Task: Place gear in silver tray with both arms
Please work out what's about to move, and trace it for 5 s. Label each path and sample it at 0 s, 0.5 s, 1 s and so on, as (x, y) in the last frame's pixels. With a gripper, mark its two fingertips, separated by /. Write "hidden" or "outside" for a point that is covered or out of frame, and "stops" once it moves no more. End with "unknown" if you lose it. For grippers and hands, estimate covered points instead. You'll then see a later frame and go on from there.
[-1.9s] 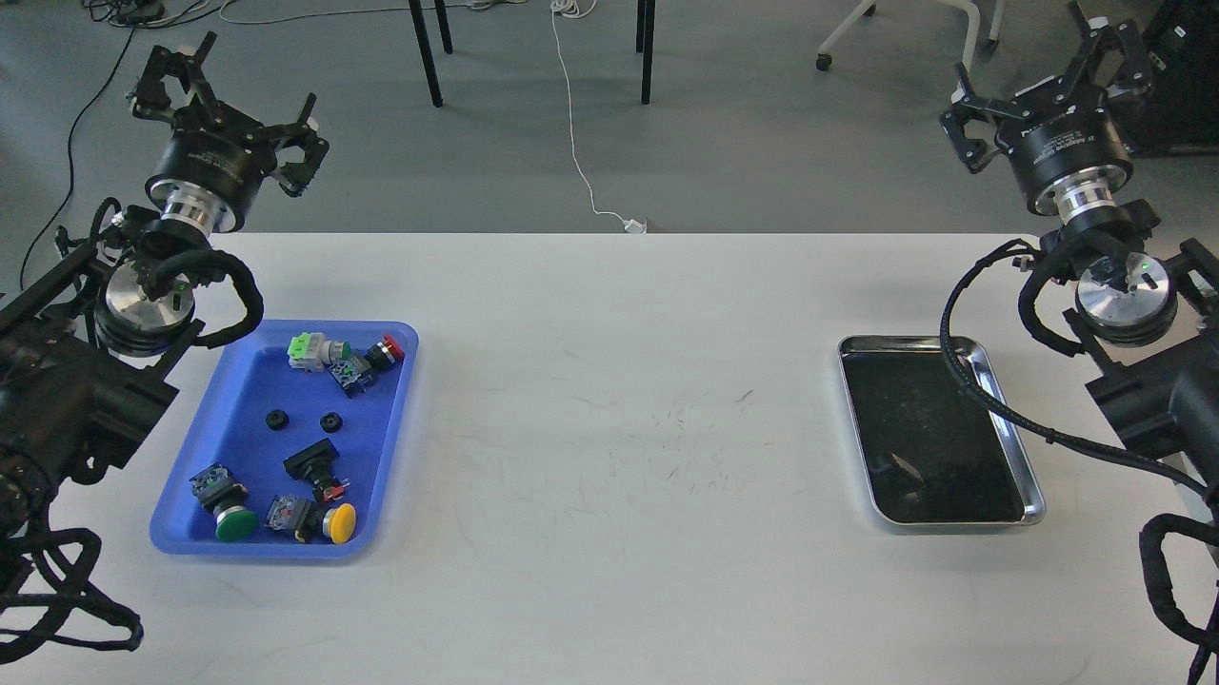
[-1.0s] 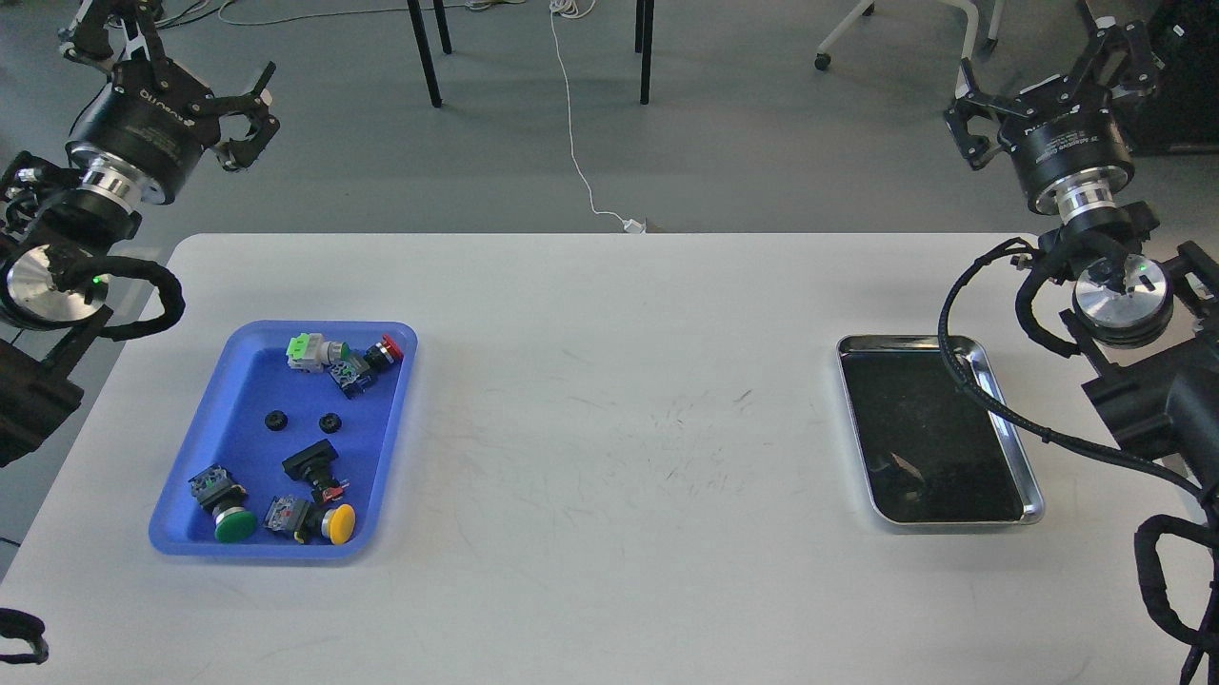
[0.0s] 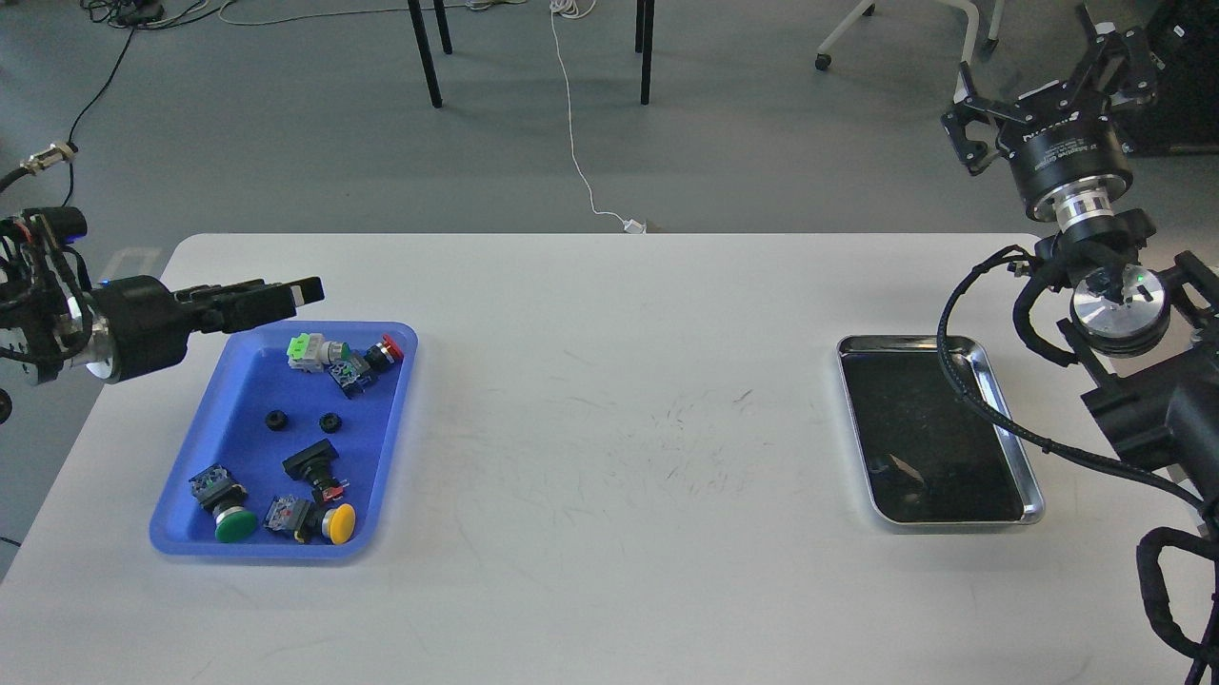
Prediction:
small black gear: (276, 419) (276, 419) (276, 419) (276, 419) (279, 419) hidden hidden hidden hidden hidden (701, 449)
robot's left gripper: (316, 292)/(266, 294) (291, 406)/(252, 389) (299, 415)/(260, 400) (302, 424)/(272, 413) (283, 424)/(275, 421) (356, 335)/(348, 330) (640, 338)/(634, 330) (747, 461)/(741, 452) (704, 458)/(686, 430) (762, 412)/(718, 377) (627, 148)/(610, 210)
robot's right gripper: (1078, 12)/(971, 63) (1083, 10)/(974, 61) (1082, 11)/(974, 62) (1082, 11)/(974, 62) (1101, 3)/(989, 52) outside/(1019, 19) outside outside outside outside outside

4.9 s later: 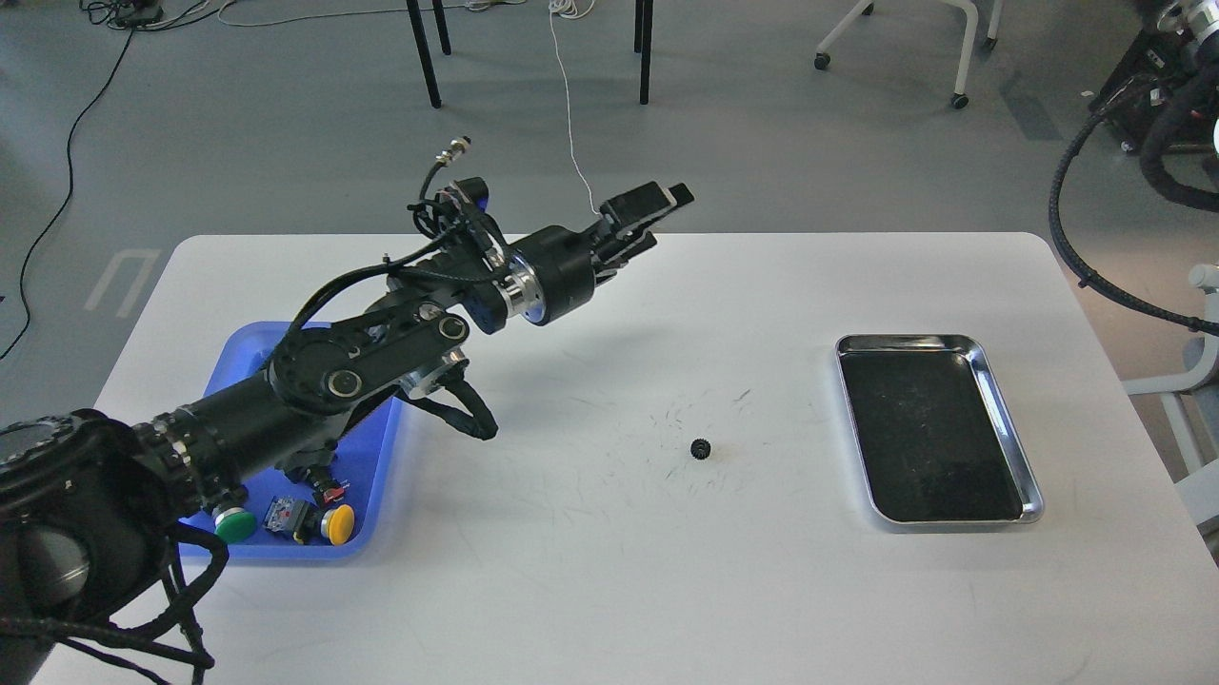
small black gear: (701, 449) (701, 449) (701, 449) (701, 449) (701, 449) (701, 449) (701, 449) (704, 442) (756, 344) (916, 417) (929, 439)
robot's left gripper: (685, 193)/(652, 239) outside/(398, 29) outside/(323, 18) outside/(307, 43) outside/(333, 41) outside/(336, 43) outside/(329, 40) outside/(312, 33) stops
robot's right gripper: outside outside outside (604, 285)/(665, 263) (664, 435)/(697, 400) (683, 460)/(707, 431) (686, 454)/(703, 433) (701, 450)/(706, 444) (757, 336)/(763, 331) (907, 410)/(913, 405) (928, 465)/(935, 459)

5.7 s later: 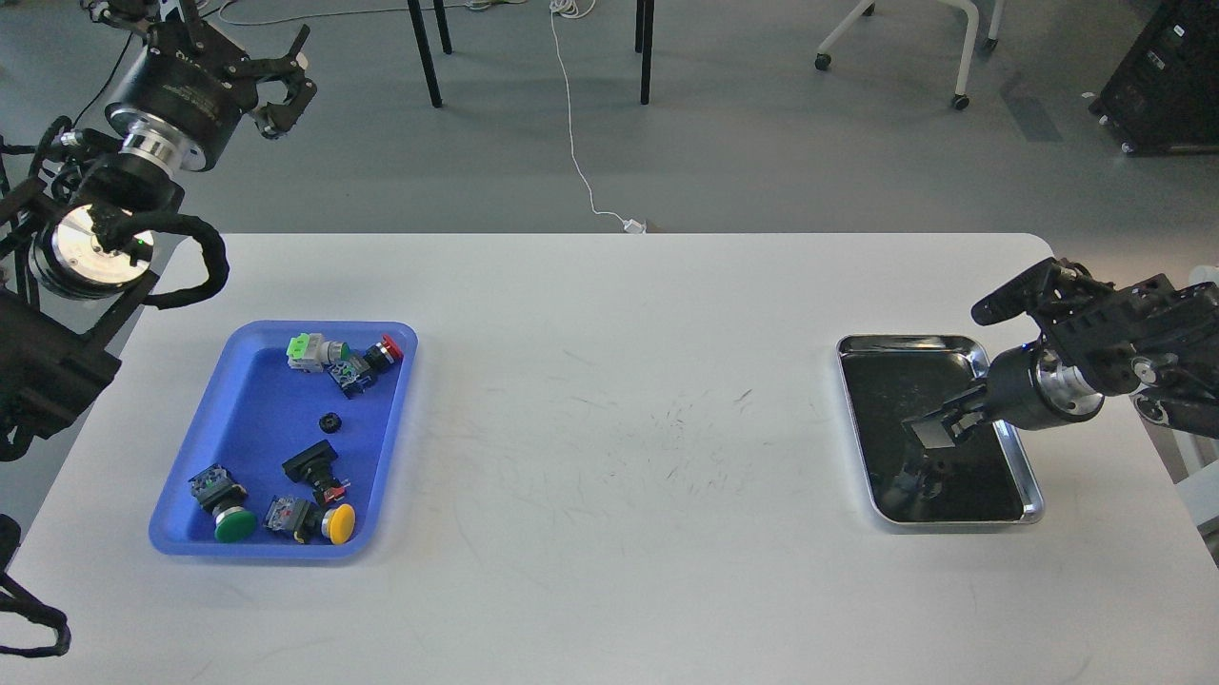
robot's left gripper: outside/(290, 25) outside/(358, 67) (377, 217)/(323, 230) (358, 347)/(311, 326) (346, 394)/(313, 374) (361, 426)/(333, 409) (357, 421)/(328, 404) (342, 417)/(312, 400) (331, 421)/(301, 404) (328, 420)/(311, 410) (330, 400)/(318, 394)
robot's right gripper: (903, 423)/(954, 387) (759, 135)/(808, 164) outside (993, 78)/(906, 142) (985, 103)/(897, 164) (987, 98)/(899, 159) stops

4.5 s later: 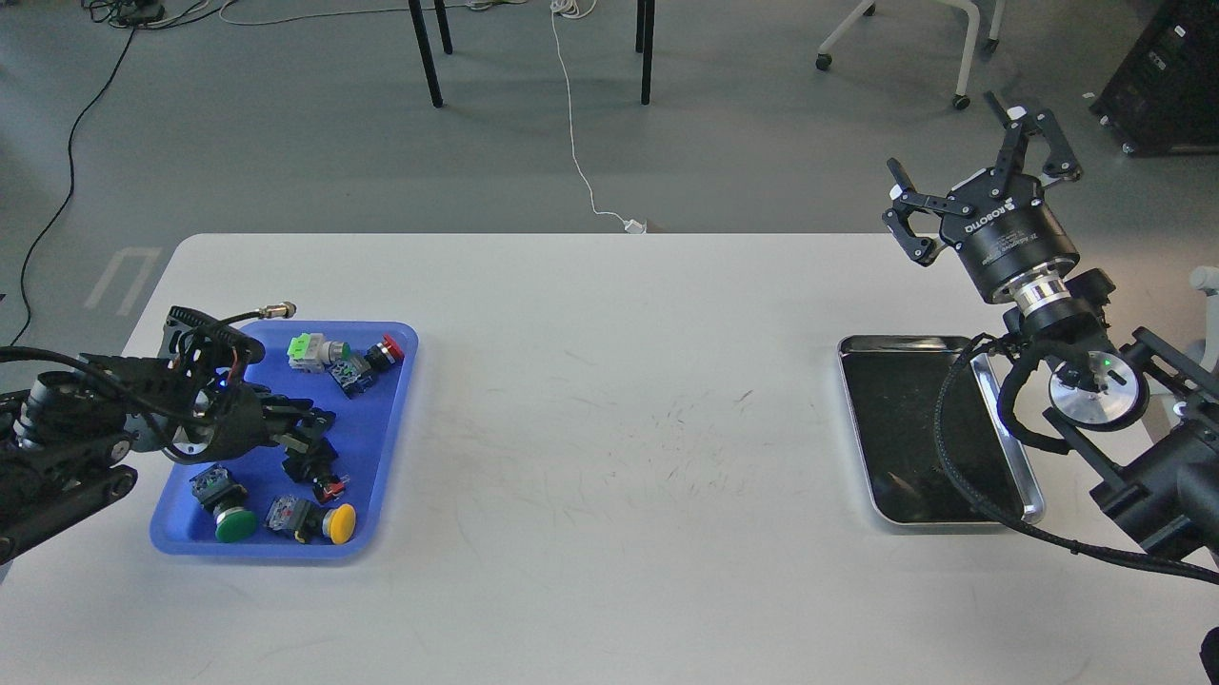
robot's left gripper: (328, 420)/(311, 411) (329, 397)/(317, 392) (455, 317)/(443, 310) (663, 400)/(653, 389) (717, 423)/(707, 411) (690, 422)/(680, 410) (711, 436)/(698, 420) (722, 462)/(686, 419) (741, 280)/(689, 289) outside/(475, 72) (238, 28)/(326, 95)
robot's right gripper: (986, 98)/(897, 158) (993, 97)/(904, 157) (1032, 79)/(937, 142) outside/(979, 36) outside outside/(812, 5) outside/(812, 9) outside/(815, 12) outside outside/(854, 62) (628, 230)/(687, 224)

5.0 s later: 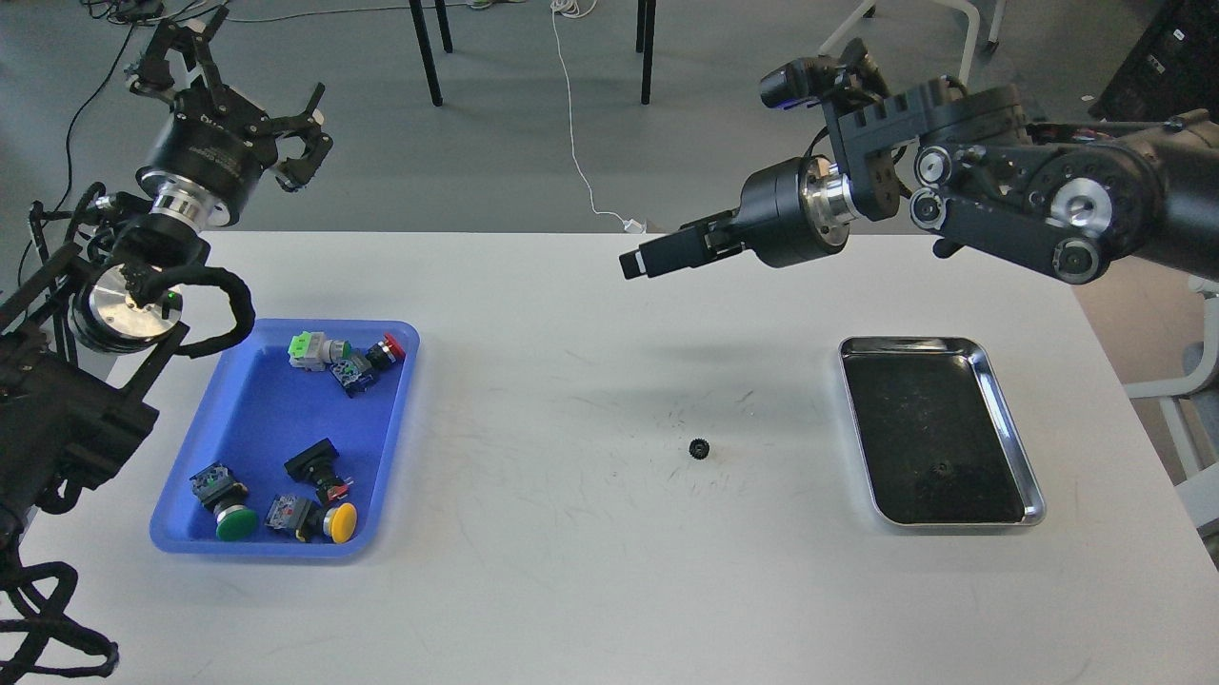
small black gear: (697, 449) (697, 449) (697, 449) hidden (697, 449) (701, 445) (739, 412) (863, 409) (918, 407) stops
robot's left gripper: (225, 21)/(316, 88) outside/(301, 54) outside/(304, 55) outside/(304, 60) outside/(290, 55) outside/(279, 51) outside/(260, 42) outside/(269, 36) outside/(267, 28) outside/(274, 36) (242, 17)/(331, 85)
robot's right gripper: (627, 256)/(685, 241) (679, 448)/(708, 405) (685, 471)/(706, 429) (662, 481)/(681, 442) (681, 478)/(692, 453) (688, 462)/(693, 448) (727, 394)/(733, 381) (913, 397)/(922, 384) (909, 418)/(935, 384) (818, 197)/(876, 182) outside

